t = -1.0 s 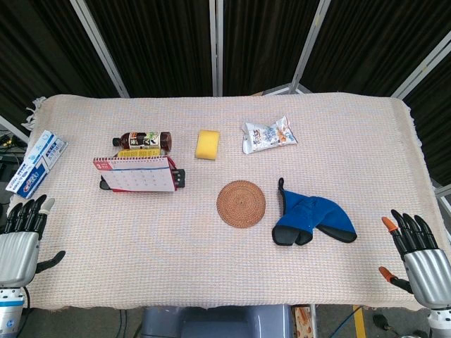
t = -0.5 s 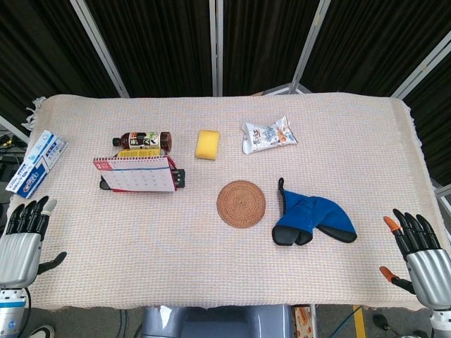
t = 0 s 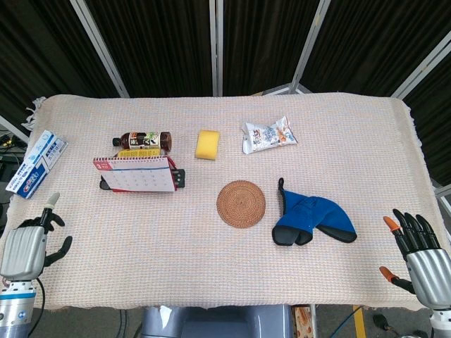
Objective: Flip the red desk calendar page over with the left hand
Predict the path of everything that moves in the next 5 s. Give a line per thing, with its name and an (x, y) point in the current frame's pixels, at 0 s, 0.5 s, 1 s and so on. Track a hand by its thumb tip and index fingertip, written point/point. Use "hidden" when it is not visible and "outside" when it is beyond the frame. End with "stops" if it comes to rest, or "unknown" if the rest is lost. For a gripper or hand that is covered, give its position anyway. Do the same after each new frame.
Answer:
red desk calendar: (137, 174) (137, 174) (137, 174) (137, 174) (138, 174) (139, 171) (137, 163) (137, 158) (139, 155) (140, 163) (139, 162)
left robot hand: (70, 238)/(57, 194) (79, 220)/(80, 192) (92, 214)/(92, 190) (104, 208)/(105, 186) (116, 202)/(117, 181) (121, 193)/(120, 170) (112, 181)/(108, 149) (106, 181)/(106, 141) (106, 182)/(108, 143) (105, 184)/(106, 143) (101, 193)/(94, 142)

